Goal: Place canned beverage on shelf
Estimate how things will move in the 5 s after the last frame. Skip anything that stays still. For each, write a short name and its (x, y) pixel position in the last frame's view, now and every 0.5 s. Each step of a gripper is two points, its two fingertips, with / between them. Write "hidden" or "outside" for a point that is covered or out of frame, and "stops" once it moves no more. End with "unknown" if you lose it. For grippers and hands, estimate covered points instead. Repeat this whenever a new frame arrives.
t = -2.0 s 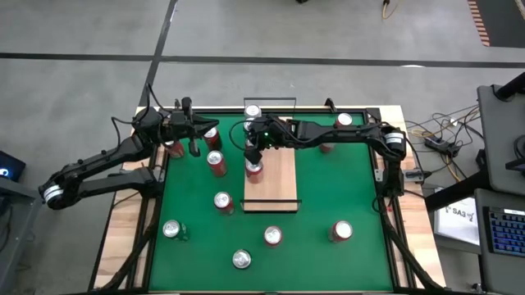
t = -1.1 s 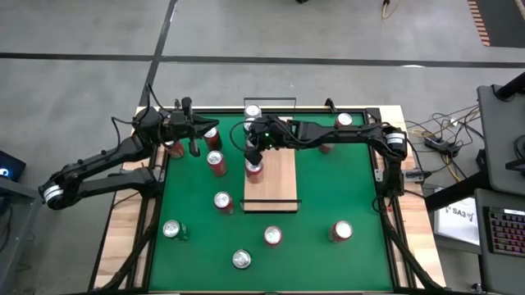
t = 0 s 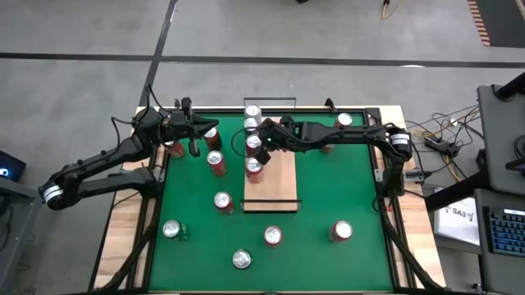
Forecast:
robot's right gripper: (263, 137)/(263, 137) (261, 141)/(261, 141) (258, 135)/(258, 135) (258, 137)/(258, 137) (257, 131)/(257, 131) (251, 135)/(251, 135) (253, 133)/(253, 133) (261, 133)/(263, 132) (307, 129)/(319, 123) (320, 135)/(332, 130) (325, 138)/(336, 132)

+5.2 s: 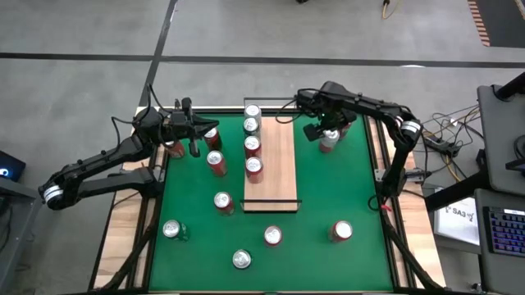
red and white beverage can: (329, 140) (331, 140) (329, 140) (326, 140) (323, 139) (323, 139) (323, 139) (323, 139) (323, 139) (320, 138) (307, 142)
robot's right gripper: (325, 137)/(336, 131) (326, 138)/(338, 133) (322, 139)/(334, 134) (316, 132)/(328, 127) (317, 130)/(329, 125) (316, 133)/(328, 129) (316, 132)/(324, 129) (316, 136)/(331, 130) (315, 140)/(329, 134) (316, 138)/(328, 134) (303, 140)/(315, 136)

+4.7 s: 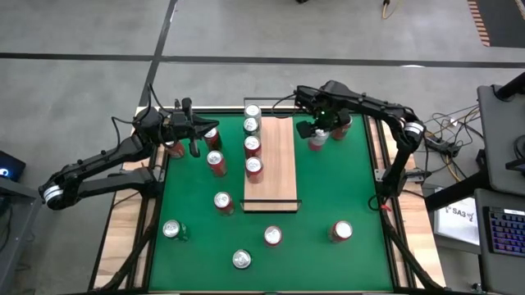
red and white beverage can: (318, 138) (300, 144) (294, 148) (284, 145) stops
robot's right gripper: (313, 137)/(326, 132) (297, 143)/(310, 138) (291, 147)/(304, 142) (284, 145)/(295, 140) (284, 145)/(295, 139) (285, 145)/(295, 137) (284, 147)/(295, 138) (281, 147)/(294, 137) (280, 146)/(294, 137) (275, 139)/(289, 130) (273, 140)/(279, 136)

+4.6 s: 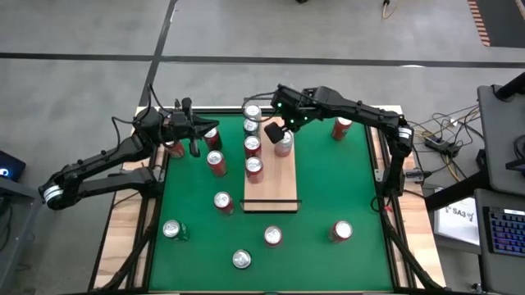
robot's right gripper: (273, 135)/(286, 127) (278, 144)/(281, 142) (290, 151)/(290, 151) (294, 134)/(294, 134) (279, 124)/(279, 124) (274, 130)/(274, 130) (278, 132)/(278, 132) (280, 141)/(280, 141) (281, 141)/(281, 141) (281, 140)/(281, 140) (277, 135)/(277, 135)

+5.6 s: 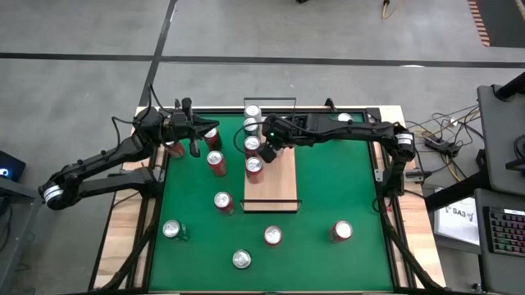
robot's right gripper: (270, 138)/(270, 138) (275, 142)/(275, 142) (276, 141)/(276, 141) (274, 142)/(274, 142) (275, 144)/(275, 144) (273, 143)/(273, 143) (264, 155)/(264, 155) (276, 152)/(276, 152) (282, 146)/(282, 146) (278, 144)/(278, 144) (273, 138)/(273, 138)

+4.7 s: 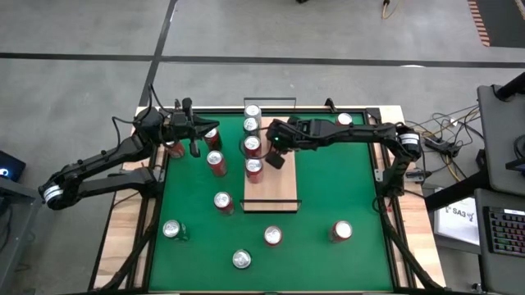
red and white beverage can: (278, 142) (277, 138) (277, 138) (277, 138) (276, 136) (275, 135) (274, 134) stops
robot's right gripper: (275, 142)/(275, 142) (273, 138)/(273, 138) (277, 141)/(277, 141) (276, 140)/(276, 140) (276, 136)/(276, 136) (283, 137)/(283, 137) (277, 134)/(277, 134) (264, 133)/(264, 133) (268, 117)/(268, 117) stops

